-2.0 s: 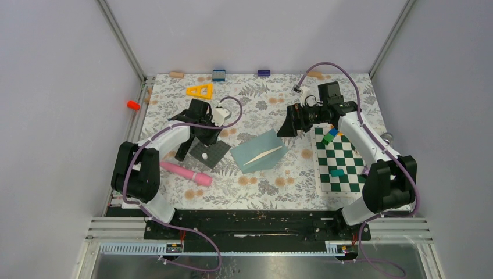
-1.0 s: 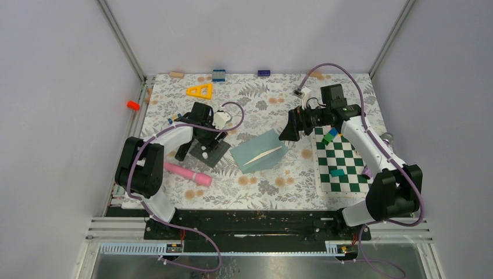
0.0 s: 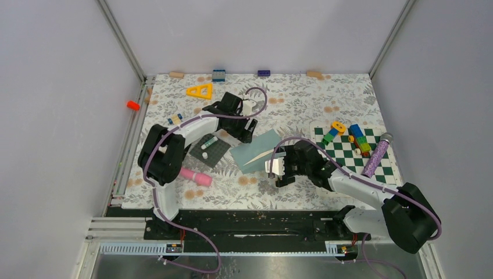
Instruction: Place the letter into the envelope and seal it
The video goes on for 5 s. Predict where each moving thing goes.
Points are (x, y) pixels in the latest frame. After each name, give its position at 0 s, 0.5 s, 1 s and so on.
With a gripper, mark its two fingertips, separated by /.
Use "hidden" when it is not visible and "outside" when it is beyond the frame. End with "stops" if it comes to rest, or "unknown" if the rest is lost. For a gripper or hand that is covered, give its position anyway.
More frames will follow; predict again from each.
teal envelope: (259, 152) (259, 152) (259, 151) (260, 150) (265, 147) stops
cream letter: (260, 153) (260, 153) (260, 153) (260, 152) (267, 148) (272, 145) (272, 144) (272, 144) (272, 144) (272, 144) hidden
robot's left gripper: (239, 134)/(251, 141) (241, 139)/(253, 145) (243, 142)/(255, 147) (246, 144)/(257, 149) (249, 148)/(260, 151) (253, 152)/(263, 153) (252, 151)/(262, 151) (254, 146)/(263, 146) (257, 146)/(264, 145) stops
robot's right gripper: (278, 173)/(277, 152) (276, 172)/(274, 151) (275, 161)/(277, 142) (271, 150)/(279, 131) (273, 146)/(282, 128) (272, 136)/(283, 126) (295, 131)/(295, 131) (295, 139)/(295, 139) (290, 140)/(290, 140) (280, 140)/(280, 140) (271, 145)/(271, 145)

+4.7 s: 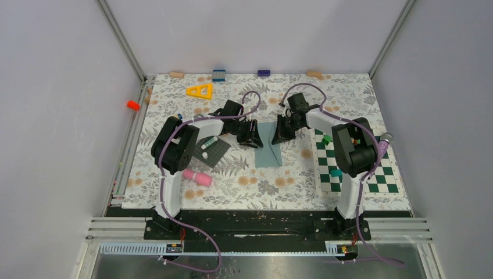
robot's left gripper: (258, 147)/(263, 147) (258, 147)/(263, 147) (266, 141)/(270, 140) (269, 144)/(269, 144) stops

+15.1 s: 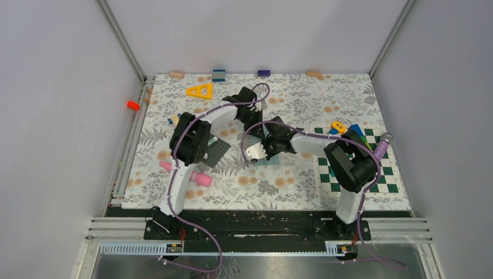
robot's left gripper: (265, 138)/(265, 138) (267, 134)/(268, 134) (275, 136)/(275, 135) (268, 139)/(268, 139) (266, 141)/(266, 141) (266, 144)/(266, 144) (250, 139)/(254, 139) (247, 155)/(256, 156) (258, 162)/(270, 164) (285, 161)/(298, 164) (271, 142)/(285, 142)
robot's right gripper: (268, 146)/(268, 146) (268, 146)/(268, 146) (268, 146)/(268, 146) (268, 146)/(268, 146) (268, 146)/(268, 146) (271, 149)/(271, 149) (278, 142)/(279, 119) (282, 145)/(287, 122) (286, 139)/(294, 117) (306, 135)/(319, 115) (304, 161)/(309, 139)

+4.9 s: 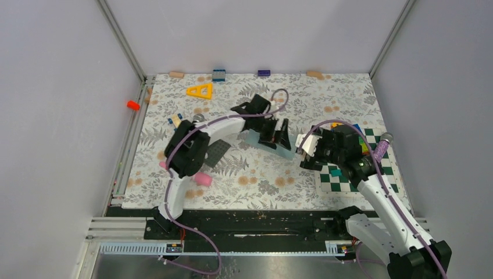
green and white glue stick: hidden (209, 143) (209, 143) (209, 143) (209, 143) (209, 143) (209, 143) (209, 143) hidden hidden (233, 134)
robot's left gripper: (276, 148)/(291, 148) (234, 123)/(246, 119) (211, 120)/(221, 114) (210, 122)/(219, 114) (209, 122)/(218, 115) (197, 125)/(213, 126) (198, 135)/(212, 142) (200, 140)/(209, 147) (204, 143)/(210, 147) (207, 144)/(209, 146) (219, 137)/(221, 139)
robot's right gripper: (305, 157)/(312, 135) (288, 164)/(288, 164) (285, 161)/(285, 161) (290, 151)/(290, 151) (286, 147)/(286, 147) (277, 145)/(284, 123) (278, 149)/(285, 126) (277, 151)/(285, 128) (277, 151)/(285, 128) (277, 151)/(285, 128) (269, 141)/(281, 124)

